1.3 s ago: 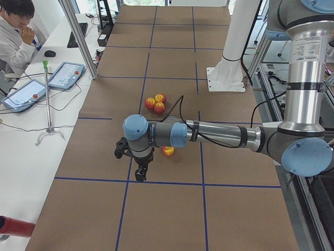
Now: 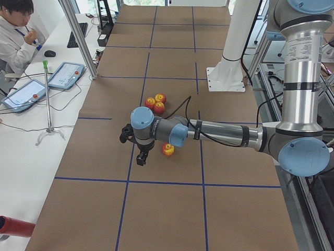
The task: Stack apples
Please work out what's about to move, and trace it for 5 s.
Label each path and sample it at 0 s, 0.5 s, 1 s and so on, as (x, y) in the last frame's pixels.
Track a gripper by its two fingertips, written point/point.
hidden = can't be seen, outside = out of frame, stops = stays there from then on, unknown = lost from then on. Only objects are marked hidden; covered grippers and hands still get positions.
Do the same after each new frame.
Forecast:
red-yellow apple: (168, 150) (168, 150) (168, 150) (168, 150) (168, 150) (168, 150) (166, 133) (163, 115) (159, 104) (158, 100) (156, 97)
black two-finger gripper: (140, 165)/(143, 162) (148, 151)/(150, 145) (156, 152)/(158, 144) (163, 154)/(164, 146) (166, 155)/(167, 146) (170, 156)/(169, 147) (167, 139)/(167, 130) (165, 122)/(165, 114) (161, 111)/(161, 103) (159, 107)/(159, 99) (157, 103)/(157, 96)

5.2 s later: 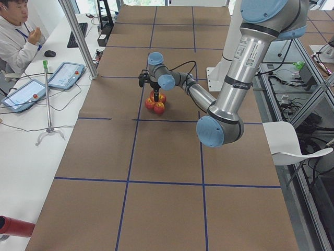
black two-finger gripper: (157, 101)/(157, 95) (157, 102)/(157, 95) (158, 102)/(158, 95) (156, 98)/(157, 91) (150, 115)/(151, 110) (142, 145)/(145, 140) (134, 174)/(138, 171) (136, 181)/(140, 177) (140, 184)/(143, 180) (143, 187)/(146, 183) (144, 188)/(146, 183)

